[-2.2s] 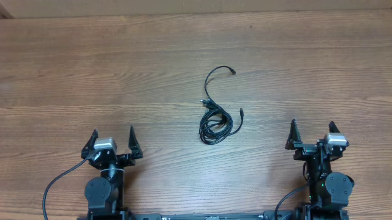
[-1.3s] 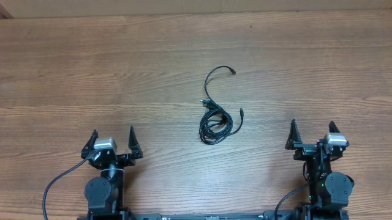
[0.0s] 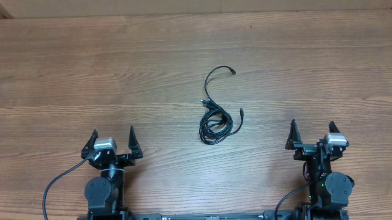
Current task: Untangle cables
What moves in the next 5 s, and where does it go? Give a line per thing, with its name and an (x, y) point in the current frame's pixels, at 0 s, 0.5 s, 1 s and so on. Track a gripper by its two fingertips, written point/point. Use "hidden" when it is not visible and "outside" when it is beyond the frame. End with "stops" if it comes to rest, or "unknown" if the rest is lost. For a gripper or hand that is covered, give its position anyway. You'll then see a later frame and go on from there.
robot's right gripper: (294, 121)/(329, 122) (294, 121)/(329, 122) (294, 121)/(329, 122) (295, 121)/(329, 122) (296, 121)/(331, 122) (296, 121)/(331, 122) (293, 121)/(328, 121) (311, 121)/(344, 113) (335, 73)/(368, 81) (268, 64)/(288, 80) (298, 47)/(335, 56)

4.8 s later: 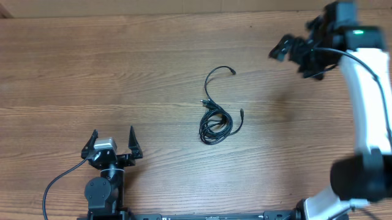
robot's left gripper: (98, 131)/(131, 127) (97, 132)/(130, 127) (58, 124)/(107, 122) (0, 2)/(80, 22) (169, 5)/(204, 38) (171, 48)/(196, 74) (158, 75)/(183, 90) (169, 84)/(191, 95) (173, 93)/(195, 103) stops
robot's right gripper: (273, 54)/(299, 67) (338, 107)/(388, 107) (319, 107)/(362, 107) (278, 78)/(314, 84) (290, 91)/(333, 94) (278, 77)/(315, 85) (249, 110)/(279, 116) (227, 132)/(254, 132) (241, 122)/(241, 122) (229, 119)/(251, 118) (239, 122)/(239, 122)

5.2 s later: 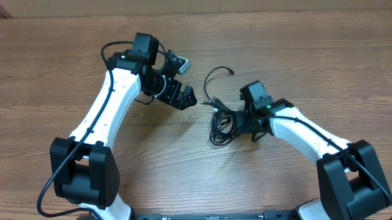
short black cable: (220, 110) (222, 93) (230, 96) (228, 100) (227, 100) (226, 103) (225, 108) (228, 97) (232, 76) (210, 67) (210, 91)
long black USB cable: (224, 124) (228, 100) (235, 95) (232, 100) (231, 99) (230, 103) (230, 109) (233, 106) (253, 93) (259, 91) (262, 105)
black cable with small plugs: (224, 125) (228, 100) (235, 96) (232, 100) (231, 100) (230, 103) (229, 109) (233, 105) (252, 92) (254, 90) (258, 105)
robot's left gripper: (174, 93)/(196, 103) (175, 93)/(196, 103) (197, 79)/(212, 88) (218, 85)/(232, 93) (202, 93)/(221, 94) (214, 95)/(214, 95) (220, 92)/(220, 92) (226, 83)/(226, 83) (205, 32)/(205, 32) (123, 16)/(123, 16) (131, 32)/(131, 32)
robot's right gripper: (242, 124)/(242, 124) (243, 89)/(243, 89) (248, 80)/(248, 80) (242, 84)/(242, 84) (244, 85)/(244, 85) (245, 85)/(245, 85) (251, 87)/(251, 87) (274, 91)/(274, 91) (318, 92)/(319, 92) (384, 100)/(384, 100) (380, 97)/(384, 101)

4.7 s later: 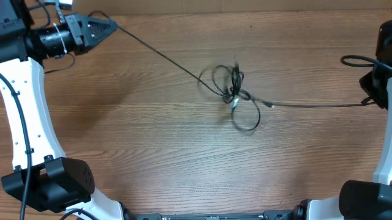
short black cable: (193, 70) (222, 105) (218, 102) (217, 101) (217, 101) (217, 102) (223, 97) (237, 87) (243, 89) (240, 93) (243, 93)
long black USB cable: (251, 97) (269, 111) (270, 110) (271, 110) (271, 110) (271, 111) (271, 99) (275, 79) (275, 78) (272, 84) (276, 82)
black cable with small plugs: (243, 95) (267, 111) (267, 111) (267, 111) (267, 111) (267, 111) (269, 100) (274, 78) (275, 77) (272, 83) (275, 82)
robot's left gripper: (117, 26)/(117, 26) (140, 34)/(140, 34) (172, 52)/(172, 52) (181, 63)/(189, 65) (179, 66)/(187, 68) (179, 68)/(186, 70) (173, 67)/(196, 72) (190, 68)/(214, 80) (229, 53)/(237, 72) (244, 50)/(258, 49) (248, 50)/(249, 50)
robot's right gripper: (387, 101)/(387, 101) (358, 79)/(389, 103) (316, 69)/(346, 87) (270, 98)/(297, 106) (256, 100)/(272, 103) (264, 101)/(268, 102) (267, 99)/(267, 99) (286, 62)/(286, 62) (294, 69)/(294, 69) (281, 69)/(282, 69) (290, 68)/(290, 68)

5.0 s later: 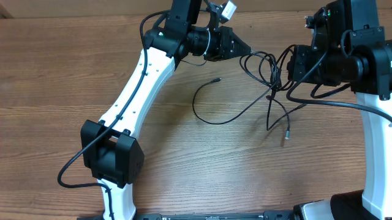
short black cable: (243, 93) (244, 93) (244, 93) (246, 96) (246, 97) (245, 96) (238, 96) (233, 90) (223, 73) (181, 58) (148, 61)
long black USB cable: (276, 82) (279, 84) (279, 84) (281, 87) (280, 86) (278, 84) (269, 82) (262, 73) (248, 61) (244, 70) (244, 75)
black cable with small plugs: (275, 82) (279, 82) (279, 82) (281, 85) (280, 85) (278, 84) (269, 81) (261, 72) (247, 60) (244, 70) (247, 74)
robot's left gripper: (248, 50)/(249, 50) (219, 62)/(231, 49) (243, 61)/(260, 47) (246, 57)/(263, 38) (247, 71)/(268, 51) (238, 71)/(259, 53) (245, 67)/(255, 58) (253, 56)/(253, 56) (182, 35)/(182, 35) (97, 29)/(97, 29) (40, 37)/(40, 37)

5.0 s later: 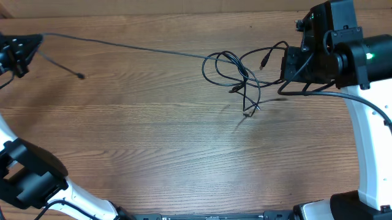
short black cable: (148, 61) (168, 73) (188, 84) (192, 87) (193, 87) (193, 85) (193, 84) (193, 83) (194, 78) (156, 57) (84, 71)
long black USB cable: (244, 75) (255, 80) (266, 86) (268, 87) (268, 87) (269, 84) (269, 84) (269, 83) (270, 81) (249, 64) (262, 79)
black cable with small plugs: (247, 74) (257, 80) (267, 86) (269, 87) (270, 87) (271, 84) (271, 84) (271, 83) (271, 82) (253, 64) (266, 77)
robot's left gripper: (40, 37)/(40, 37) (51, 48)/(40, 20) (130, 43)/(129, 18) (189, 52)/(212, 53) (186, 40)/(204, 60) (202, 43)/(216, 65) (215, 41)/(228, 67) (217, 56)/(226, 73) (231, 62)/(231, 62) outside (23, 21)/(23, 21)
robot's right gripper: (286, 69)/(286, 69) (287, 69)/(287, 69) (287, 67)/(287, 67) (287, 66)/(287, 66) (287, 66)/(287, 66) (287, 62)/(287, 62) stops

